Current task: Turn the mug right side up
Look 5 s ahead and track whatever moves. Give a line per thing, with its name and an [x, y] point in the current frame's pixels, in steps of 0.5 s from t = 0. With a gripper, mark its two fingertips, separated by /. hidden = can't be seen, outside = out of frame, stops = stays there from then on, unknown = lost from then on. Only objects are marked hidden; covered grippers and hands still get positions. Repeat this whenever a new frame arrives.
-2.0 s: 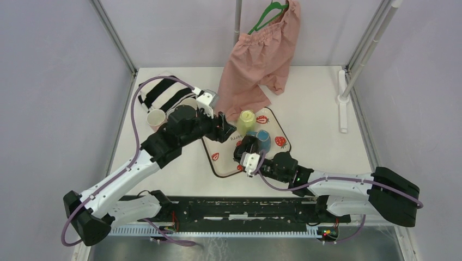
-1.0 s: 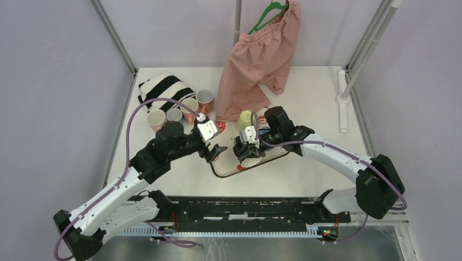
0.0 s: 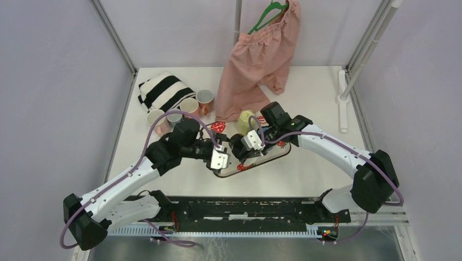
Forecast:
black mug with cream interior: [239, 146] [238, 147] [238, 151] [237, 151] [236, 151] [235, 151] [234, 151] [233, 151] stops
robot's left gripper: [235, 143]/[231, 162] [239, 150]/[236, 164] [240, 156]/[238, 161] [238, 157]/[236, 160] [234, 158]/[233, 161] [235, 151]/[234, 155] [224, 131]/[226, 134] [201, 130]/[204, 130] [191, 134]/[195, 134] [206, 133]/[209, 134] [225, 140]/[228, 143]
robot's right gripper: [239, 159]/[238, 157] [239, 161]/[238, 160] [239, 162]/[238, 160] [239, 161]/[237, 158] [242, 156]/[240, 151] [256, 145]/[257, 140] [259, 144]/[262, 139] [257, 144]/[260, 140] [255, 147]/[257, 143] [255, 139]/[258, 136] [242, 140]/[243, 136]

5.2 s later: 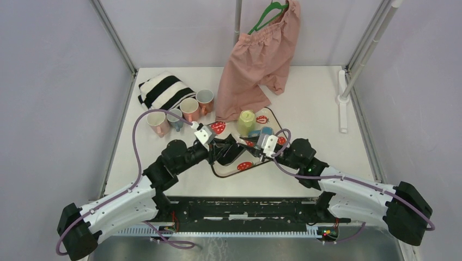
black mug with cream interior: [229, 151] [231, 150] [233, 149] [235, 148] [237, 148] [239, 147] [241, 146] [243, 145] stops
robot's left gripper: [228, 141]/[230, 143] [230, 142]/[232, 145] [230, 143]/[232, 146] [230, 143]/[232, 146] [230, 143]/[232, 145] [230, 143]/[232, 145] [230, 139]/[232, 142] [231, 133]/[237, 142] [231, 139]/[238, 152] [234, 148]/[239, 161] [237, 152]/[239, 163]
robot's right gripper: [238, 142]/[239, 138] [234, 141]/[236, 136] [232, 141]/[234, 136] [232, 144]/[234, 138] [231, 143]/[233, 138] [228, 143]/[230, 139] [230, 136]/[230, 136] [233, 142]/[233, 142] [238, 146]/[238, 146] [237, 150]/[237, 150] [236, 155]/[236, 155]

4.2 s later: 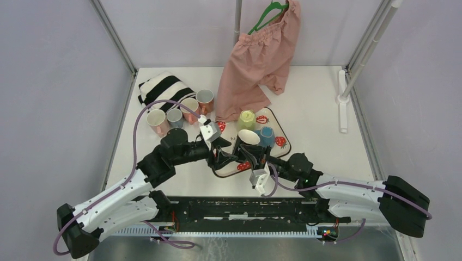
robot's left gripper: [232, 144]/[238, 157] [234, 149]/[239, 161] [238, 151]/[240, 163] [239, 154]/[240, 159] [241, 160]/[241, 160] [234, 160]/[234, 160] [218, 149]/[218, 149] [206, 144]/[206, 144] [202, 136]/[202, 136] [204, 136]/[204, 136] [204, 132]/[207, 133]
robot's right gripper: [239, 147]/[239, 147] [237, 153]/[237, 153] [236, 154]/[236, 154] [237, 152]/[237, 152] [237, 152]/[237, 152] [242, 155]/[245, 149] [248, 162]/[250, 156] [247, 168]/[249, 161] stops

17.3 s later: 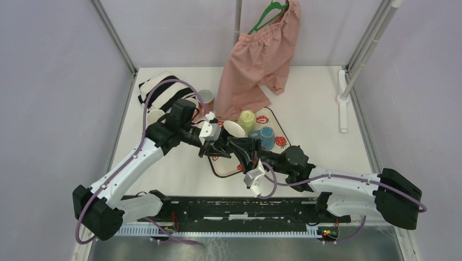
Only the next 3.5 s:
black mug with cream interior: [230, 136] [233, 134] [237, 137] [238, 142] [223, 144] [195, 138] [184, 140] [177, 141]
robot's left gripper: [233, 155]/[232, 156] [232, 151]/[230, 158] [231, 140]/[230, 152] [212, 126]/[221, 141] [178, 103]/[199, 105] [169, 105]/[191, 105] [166, 107]/[189, 108] [165, 107]/[187, 108]
robot's right gripper: [225, 143]/[226, 140] [225, 139]/[225, 139] [232, 142]/[232, 142] [234, 146]/[234, 146] [214, 153]/[214, 153] [187, 147]/[187, 147] [173, 147]/[173, 147] [169, 149]/[169, 149]

